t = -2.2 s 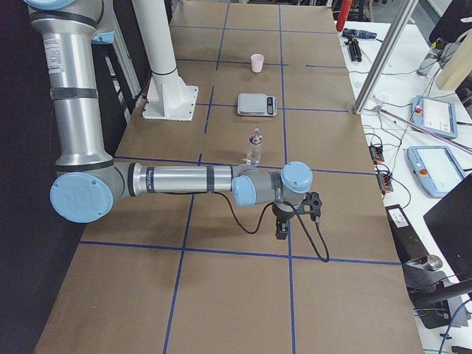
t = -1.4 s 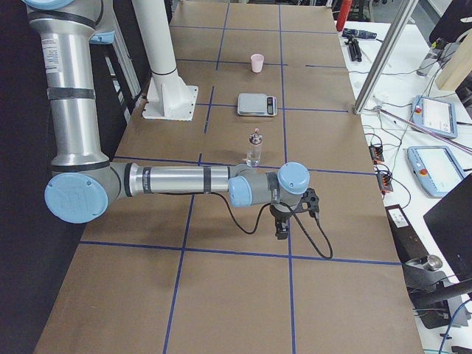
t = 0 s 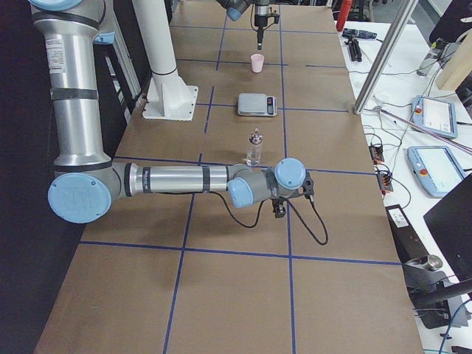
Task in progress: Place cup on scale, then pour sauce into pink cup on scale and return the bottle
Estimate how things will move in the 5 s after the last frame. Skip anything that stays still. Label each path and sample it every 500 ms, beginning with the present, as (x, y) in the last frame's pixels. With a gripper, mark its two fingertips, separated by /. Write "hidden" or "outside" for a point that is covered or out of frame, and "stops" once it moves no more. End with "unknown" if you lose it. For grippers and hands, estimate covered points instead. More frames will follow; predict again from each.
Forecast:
pink cup: (257, 63) (257, 63) (257, 63) (260, 68) (263, 76) (259, 84) (256, 93) stops
robot's left gripper: (257, 54)/(257, 59) (256, 56)/(256, 61) (256, 60)/(256, 61) (262, 66)/(262, 66) (258, 82)/(258, 82) (254, 88)/(254, 88) (253, 90)/(254, 91) (252, 80)/(254, 84) (253, 66)/(255, 69) stops
robot's right gripper: (270, 186)/(275, 209) (271, 188)/(275, 211) (270, 188)/(275, 211) (270, 184)/(276, 206) (265, 178)/(272, 200) (263, 178)/(269, 199) (262, 178)/(269, 199) (260, 175)/(267, 196) (251, 165)/(257, 185) (235, 157)/(241, 174) (239, 154)/(243, 171)

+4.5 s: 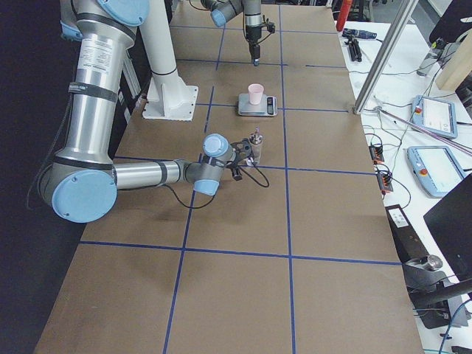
robot's right gripper: (235, 158)/(241, 176) (238, 154)/(243, 171) (240, 153)/(242, 169) (241, 149)/(243, 165) (245, 147)/(246, 162) (247, 146)/(249, 161) (249, 146)/(251, 161) (252, 147)/(253, 162) (254, 148)/(255, 163) (257, 147)/(258, 162) (259, 150)/(260, 161)

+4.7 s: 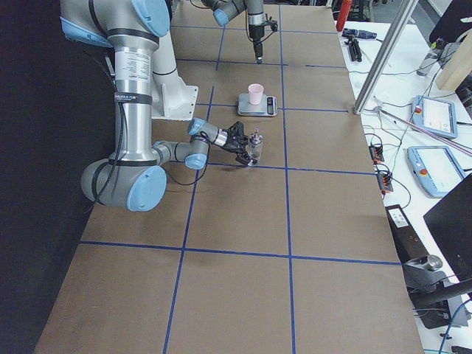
clear glass sauce bottle: (254, 150) (255, 141) (257, 133) (260, 118) (263, 102) (263, 93) (263, 92) (263, 95) (263, 97) (262, 101) (260, 104)
robot's left gripper: (258, 61)/(260, 65) (258, 61)/(260, 65) (263, 51)/(263, 56) (266, 36)/(265, 42) (268, 27)/(266, 33) (271, 21)/(268, 27) stops
robot's right gripper: (258, 148)/(258, 162) (259, 150)/(260, 160) (261, 139)/(262, 150) (264, 123)/(266, 132) (267, 109)/(268, 114) (265, 104)/(267, 108) (265, 106)/(267, 109) (267, 107)/(271, 105) (266, 111)/(271, 107) (265, 112)/(270, 106) (263, 114)/(268, 106)

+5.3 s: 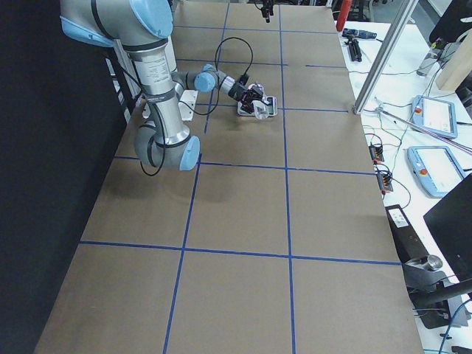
clear glass sauce bottle: (260, 105) (261, 104) (263, 102) (265, 100) (267, 98) (267, 96) (266, 96) (264, 97) (262, 98) (260, 99) (257, 99)
robot's right gripper: (263, 114)/(269, 105) (266, 112)/(272, 102) (269, 110)/(274, 100) (271, 108)/(276, 97) (272, 107)/(277, 95) (273, 105)/(278, 93) (274, 104)/(278, 91) (273, 104)/(278, 92) (270, 108)/(274, 98) (264, 108)/(268, 102) (261, 108)/(264, 110)

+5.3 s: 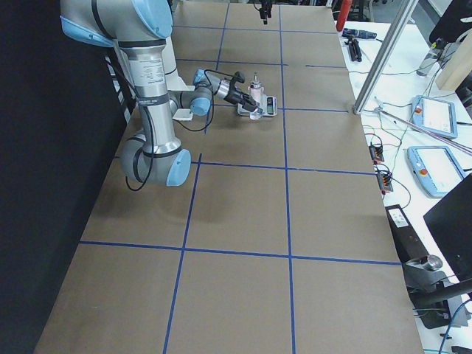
clear glass sauce bottle: (256, 100) (255, 114) (255, 127) (254, 140) (254, 148) stops
robot's right gripper: (261, 106)/(263, 112) (261, 115)/(261, 125) (259, 137)/(259, 148) (258, 148)/(258, 159) (259, 152)/(259, 162) (259, 153)/(259, 163) (257, 150)/(257, 165) (252, 149)/(253, 164) (244, 150)/(245, 165) (237, 153)/(238, 169) (235, 169)/(239, 184)

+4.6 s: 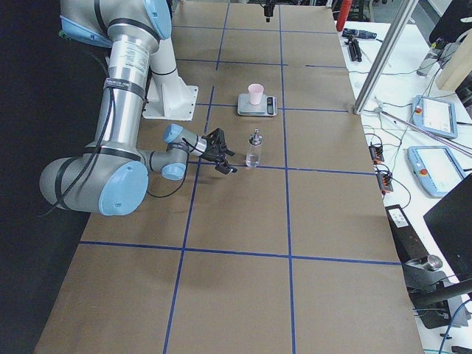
robot's left gripper: (271, 18)/(268, 24) (273, 20)/(270, 25) (276, 21)/(273, 26) (281, 10)/(277, 14) (280, 2)/(277, 7) outside outside outside outside stops
robot's right gripper: (235, 155)/(237, 170) (237, 174)/(242, 189) (258, 193)/(264, 212) (287, 202)/(297, 225) (287, 198)/(292, 223) (267, 198)/(270, 221) (261, 202)/(264, 225) (259, 204)/(262, 229) (258, 212)/(260, 237) (255, 217)/(257, 242) (258, 217)/(261, 242)

